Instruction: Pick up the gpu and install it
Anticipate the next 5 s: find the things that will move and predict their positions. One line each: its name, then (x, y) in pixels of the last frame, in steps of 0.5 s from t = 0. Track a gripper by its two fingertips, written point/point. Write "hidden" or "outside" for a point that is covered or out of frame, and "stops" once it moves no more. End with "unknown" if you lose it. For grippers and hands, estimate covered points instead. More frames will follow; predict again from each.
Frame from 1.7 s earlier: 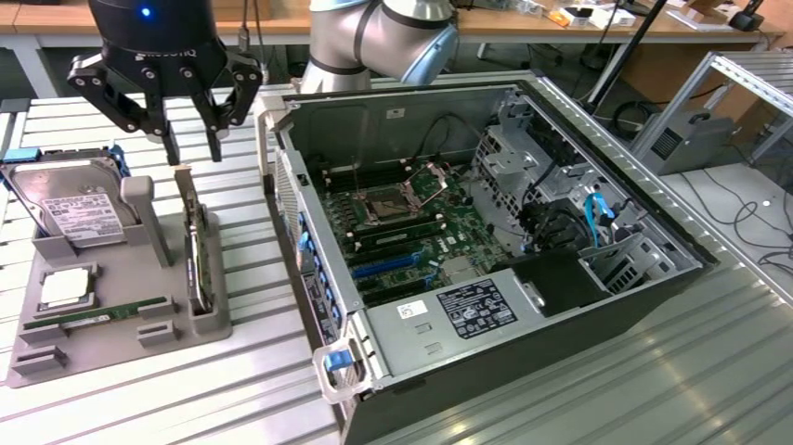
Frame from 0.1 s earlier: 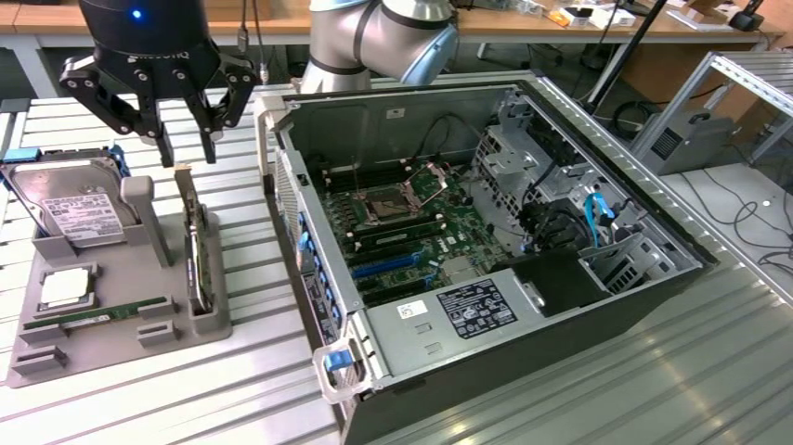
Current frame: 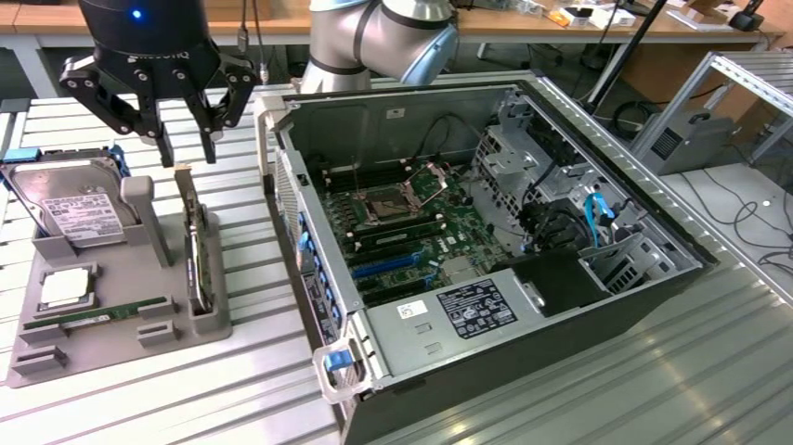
gripper: (209, 156)/(171, 160) (206, 157)/(169, 160) (205, 157)/(167, 161) (202, 158)/(165, 161) (200, 159)/(163, 162) (198, 160)/(161, 163) (196, 160)/(158, 164) (194, 161)/(155, 164) (191, 162)/(153, 165) stops

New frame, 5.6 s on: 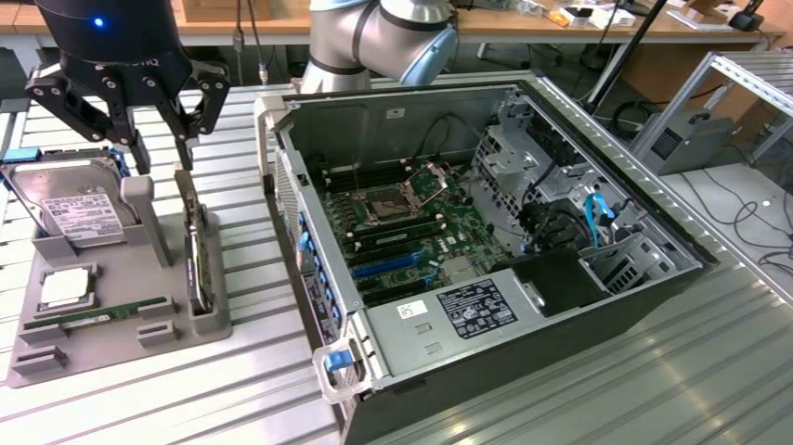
gripper: (186, 163)/(147, 166) (183, 164)/(144, 167) (181, 164)/(142, 168) (179, 165)/(140, 168) (177, 165)/(138, 169) (175, 166)/(136, 170) (173, 167)/(134, 170) (172, 167)/(133, 171) (169, 168)/(130, 171) stops

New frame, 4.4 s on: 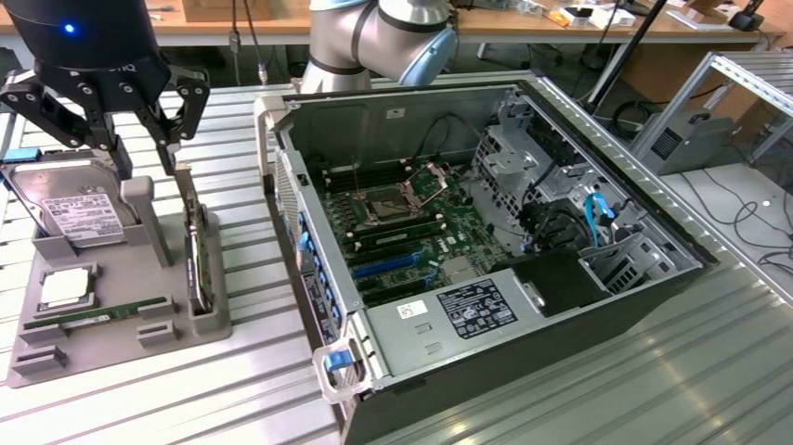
gripper: (168, 168)/(128, 172) (166, 169)/(127, 172) (164, 170)/(124, 173) (161, 170)/(121, 174) (159, 171)/(119, 175) (158, 172)/(118, 175) (156, 172)/(117, 176) stops

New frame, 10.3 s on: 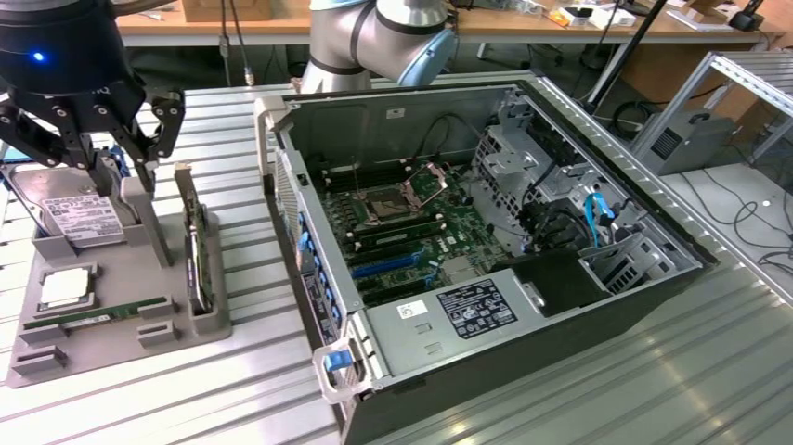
gripper: (147, 184)/(108, 188) (148, 186)/(109, 190) (150, 191)/(111, 195) (156, 193)/(118, 197) (171, 192)/(133, 196) (179, 193)/(143, 197) (186, 200)/(151, 204) (188, 207)/(153, 212) (190, 213)/(155, 217) (194, 218)/(160, 222) (197, 224)/(164, 229)

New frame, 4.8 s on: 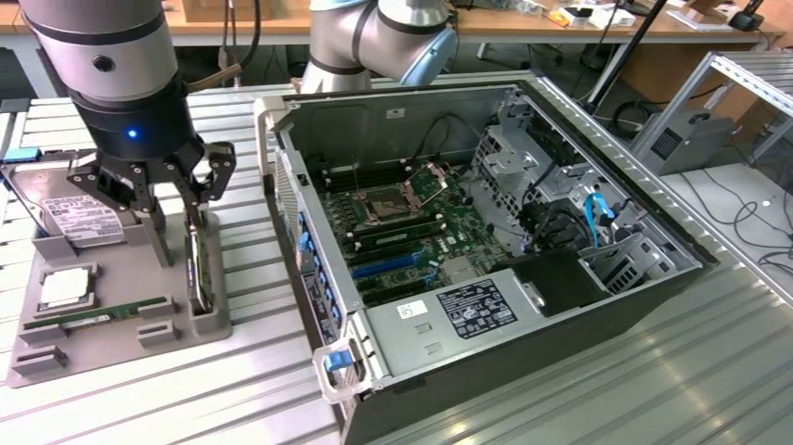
gripper: (196, 222)/(163, 226) (198, 227)/(165, 232) (202, 235)/(170, 239) (204, 239)/(172, 244) (207, 248)/(176, 253) (209, 251)/(178, 256) (211, 254)/(181, 259) (211, 254)/(181, 259) (204, 256)/(189, 258) stops

